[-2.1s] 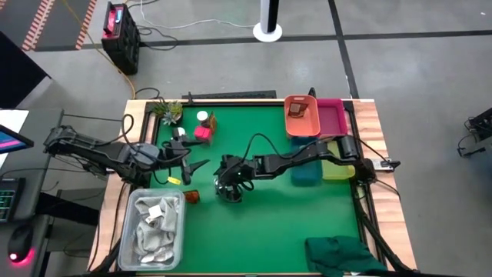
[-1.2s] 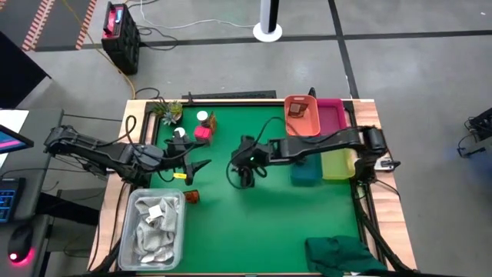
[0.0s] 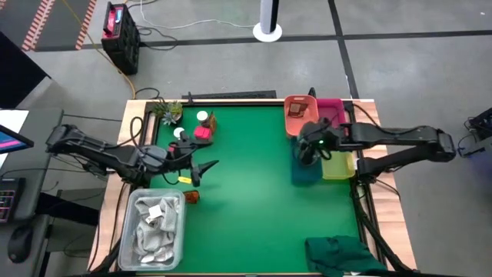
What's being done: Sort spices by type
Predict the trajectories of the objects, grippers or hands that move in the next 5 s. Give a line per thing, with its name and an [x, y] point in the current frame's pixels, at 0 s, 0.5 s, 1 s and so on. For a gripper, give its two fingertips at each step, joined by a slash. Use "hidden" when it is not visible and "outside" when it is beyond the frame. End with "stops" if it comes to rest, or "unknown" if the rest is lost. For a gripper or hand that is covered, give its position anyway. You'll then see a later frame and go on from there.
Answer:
robot's left gripper: [214, 144]/[219, 160] [219, 148]/[224, 164] [210, 145]/[215, 161] [210, 144]/[214, 161] [209, 144]/[214, 161] [209, 144]/[214, 161] [209, 144]/[214, 161] [202, 141]/[206, 158] stops
robot's right gripper: [295, 144]/[301, 135] [304, 135]/[311, 127] [305, 138]/[311, 130] [297, 136]/[304, 128] [292, 142]/[299, 135] [292, 147]/[299, 139] [291, 151]/[299, 141] [292, 147]/[301, 136] [298, 150]/[307, 140] [293, 152]/[300, 142] [291, 155]/[297, 145]

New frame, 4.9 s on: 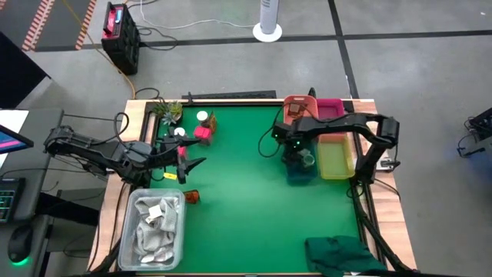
green-lidded spice jar: [298, 153] [298, 152] [294, 142] [266, 136] [248, 148] [243, 150] [233, 152] [234, 155] [238, 153] [237, 148] [237, 148]
robot's left gripper: [201, 141]/[206, 157] [201, 140]/[206, 157] [207, 142]/[212, 159] [227, 148]/[228, 166] [236, 147]/[237, 163] [240, 148]/[241, 168] [240, 147]/[242, 166] [240, 152]/[241, 164] [238, 151]/[239, 162] [237, 147]/[238, 158] [236, 147]/[238, 157]
robot's right gripper: [290, 155]/[296, 144] [293, 154]/[297, 146] [292, 141]/[298, 133] [259, 135]/[263, 125] [244, 156]/[245, 143] [239, 156]/[240, 143] [230, 159]/[231, 145] [230, 163]/[231, 149] [238, 160]/[239, 146] [243, 153]/[244, 131] [238, 154]/[239, 133]

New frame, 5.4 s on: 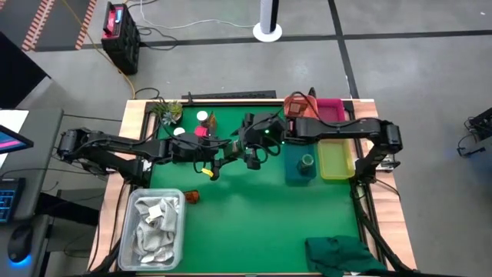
green-lidded spice jar: [237, 148] [236, 147] [254, 142] [273, 141] [285, 144] [297, 148] [301, 150] stops
robot's left gripper: [236, 148]/[237, 158] [235, 147]/[237, 159] [232, 141]/[236, 156] [232, 140]/[235, 155] [230, 141]/[234, 156] [230, 141]/[234, 156] [230, 141]/[234, 156] [230, 141]/[234, 156] [230, 141]/[234, 156] [223, 139]/[227, 154] [202, 132]/[210, 144]
robot's right gripper: [232, 156]/[232, 135] [230, 153]/[230, 141] [242, 148]/[243, 136] [274, 139]/[278, 129] [288, 146]/[293, 138] [296, 147]/[302, 140] [297, 151]/[305, 143] [297, 151]/[305, 143] [296, 147]/[304, 138] [280, 143]/[286, 133] [264, 141]/[269, 129]

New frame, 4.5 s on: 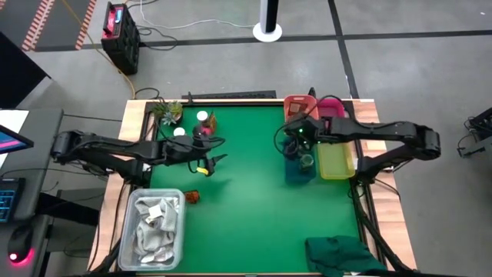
pink-lidded spice container: [203, 135] [203, 135] [203, 135] [203, 135] [203, 135] [203, 135] [203, 135] [203, 135] [203, 137] [212, 150] [220, 157]
robot's left gripper: [223, 139]/[227, 154] [202, 132]/[210, 144] [200, 131]/[208, 142] [199, 127]/[205, 139] [204, 127]/[205, 142] [204, 129]/[202, 142] [206, 126]/[204, 139] [204, 128]/[202, 142] [203, 134]/[201, 144] [211, 142]/[210, 152] [223, 152]/[222, 162]
robot's right gripper: [280, 143]/[286, 133] [264, 141]/[269, 129] [263, 144]/[268, 132] [263, 144]/[268, 132] [262, 149]/[266, 136] stops

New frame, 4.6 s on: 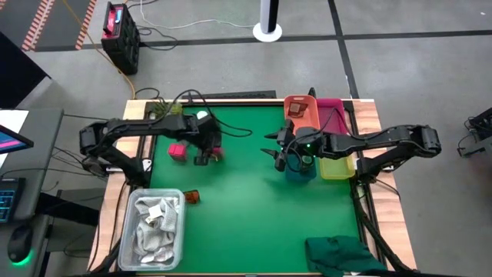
pink-lidded spice container: [214, 153] [222, 158] [229, 162] [231, 163] stops
robot's left gripper: [214, 143]/[213, 153] [224, 156]/[223, 166] [233, 155]/[231, 166] [232, 153]/[230, 165] [231, 144]/[230, 160] [228, 136]/[230, 154] [234, 142]/[237, 160] [221, 143]/[224, 161] [215, 139]/[219, 157] [198, 131]/[204, 149] [197, 131]/[203, 149]
robot's right gripper: [261, 149]/[265, 137] [260, 154]/[263, 142] [265, 155]/[268, 143] [266, 155]/[269, 143] [267, 156]/[270, 143] [268, 157]/[271, 145] [262, 164]/[266, 151] [238, 165]/[239, 152] [227, 165]/[229, 148] [225, 169]/[226, 151] [226, 166]/[227, 154]

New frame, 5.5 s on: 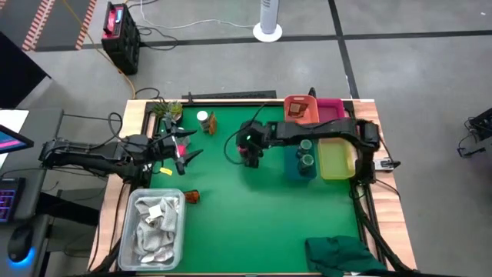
pink-lidded spice container: [244, 150] [283, 122] [312, 109] [324, 105] [324, 108] stops
robot's left gripper: [197, 132]/[203, 149] [197, 131]/[203, 149] [197, 130]/[203, 148] [197, 129]/[202, 146] [199, 135]/[203, 152] [200, 136]/[203, 153] [197, 139]/[201, 156] [180, 128]/[190, 141] [171, 146]/[175, 162] [172, 145]/[173, 161] [172, 143]/[172, 157]
robot's right gripper: [241, 154]/[243, 143] [280, 121]/[286, 111] [312, 102]/[323, 99] [324, 95]/[336, 94] [320, 108]/[330, 107] [320, 107]/[333, 105] [303, 108]/[317, 100] [272, 131]/[281, 117] [270, 134]/[279, 120] [270, 137]/[278, 123] [268, 139]/[276, 124]

